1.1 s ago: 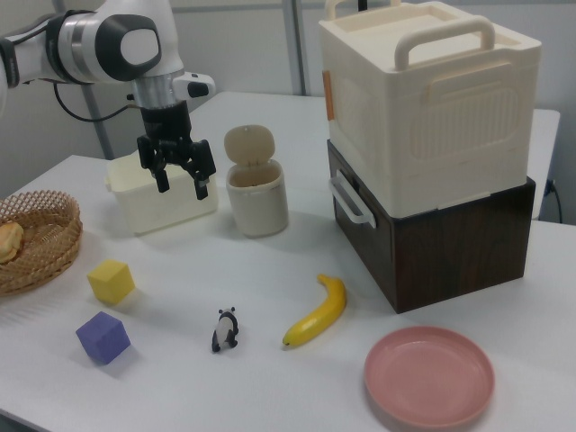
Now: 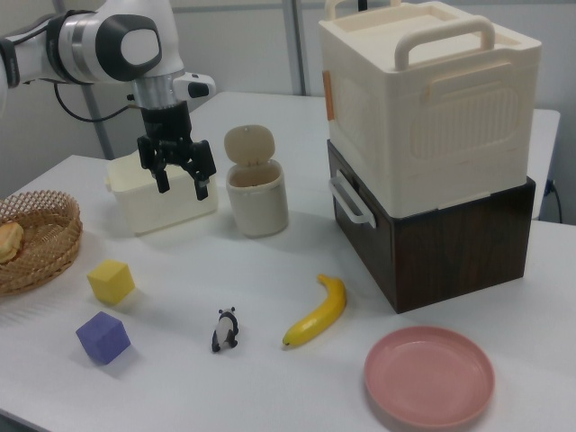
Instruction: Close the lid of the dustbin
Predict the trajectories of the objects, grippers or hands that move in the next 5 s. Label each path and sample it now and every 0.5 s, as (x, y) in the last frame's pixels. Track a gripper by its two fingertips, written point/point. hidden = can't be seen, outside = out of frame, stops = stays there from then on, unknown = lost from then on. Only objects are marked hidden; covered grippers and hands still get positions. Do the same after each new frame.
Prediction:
gripper: (203, 198)/(168, 192) (203, 198)/(168, 192) (203, 198)/(168, 192) (206, 202)/(172, 196) (217, 178)/(208, 176) (236, 137)/(235, 136) (241, 122)/(240, 122) (241, 115)/(240, 115) (246, 122)/(245, 122) (251, 127)/(250, 127) (253, 141)/(252, 141)

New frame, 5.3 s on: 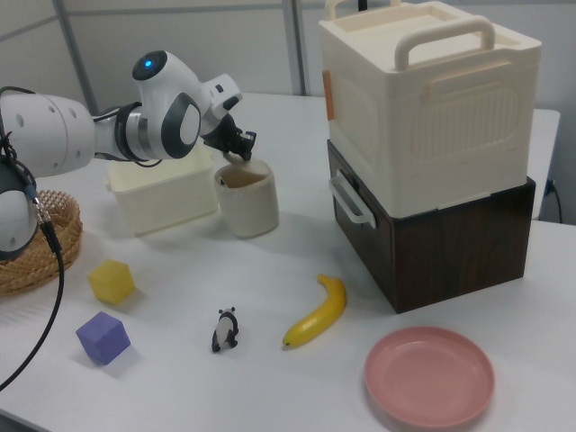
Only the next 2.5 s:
gripper: (250, 157)/(249, 157) (240, 173)/(239, 173) (235, 174)/(235, 174) (235, 174)/(234, 174) (214, 181)/(204, 180) (190, 185)/(157, 183)

